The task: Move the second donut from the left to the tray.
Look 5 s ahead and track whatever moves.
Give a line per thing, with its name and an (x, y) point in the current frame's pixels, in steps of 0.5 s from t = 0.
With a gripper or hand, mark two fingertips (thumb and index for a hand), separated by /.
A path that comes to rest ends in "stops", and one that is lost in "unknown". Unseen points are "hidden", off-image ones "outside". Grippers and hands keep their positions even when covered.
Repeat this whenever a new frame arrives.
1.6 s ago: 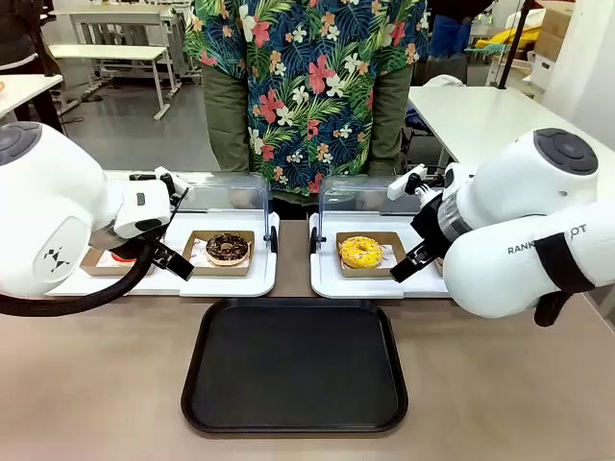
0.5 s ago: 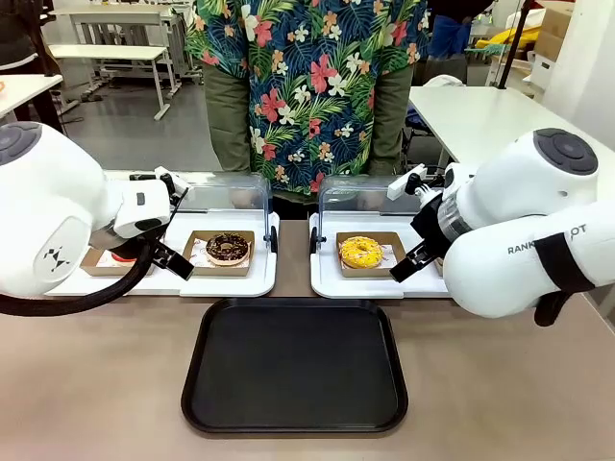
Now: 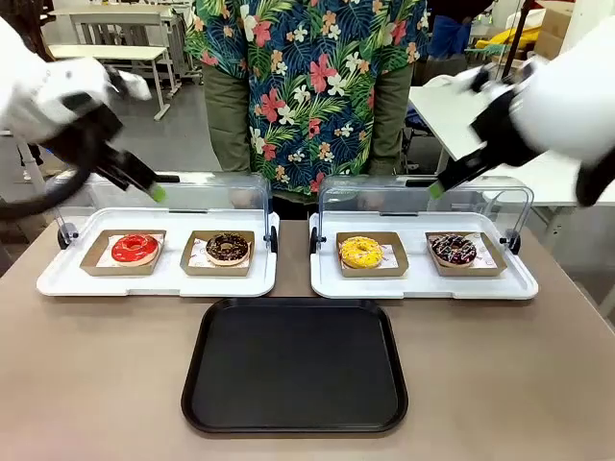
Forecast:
robot's left gripper: (153, 192)/(125, 181) (12, 161)/(16, 151) outside outside outside outside outside outside stops
robot's right gripper: (474, 174)/(442, 186) (579, 158)/(566, 166) (602, 166)/(602, 177) (609, 171)/(610, 179) (612, 175)/(613, 183) stops

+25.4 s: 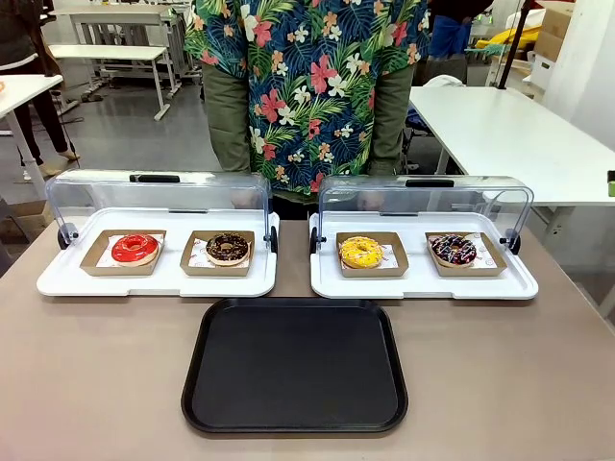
hand on the left: (253, 205)/(245, 210) (253, 205)/(245, 210) (258, 167)/(251, 179) (237, 153)/(232, 180) (227, 149)/(224, 181) stops
hand on the right: (361, 206)/(368, 212) (361, 206)/(368, 212) (360, 206)/(367, 212) (356, 206)/(363, 212) (348, 203)/(354, 211) (340, 201)/(346, 209) (345, 203)/(351, 211) (356, 206)/(363, 212) (358, 206)/(365, 212) (351, 206)/(357, 212) (353, 206)/(359, 212)
robot's left gripper: outside outside outside outside outside outside outside outside (61, 161)/(83, 135) (161, 239)/(176, 203) (185, 276)/(196, 239)

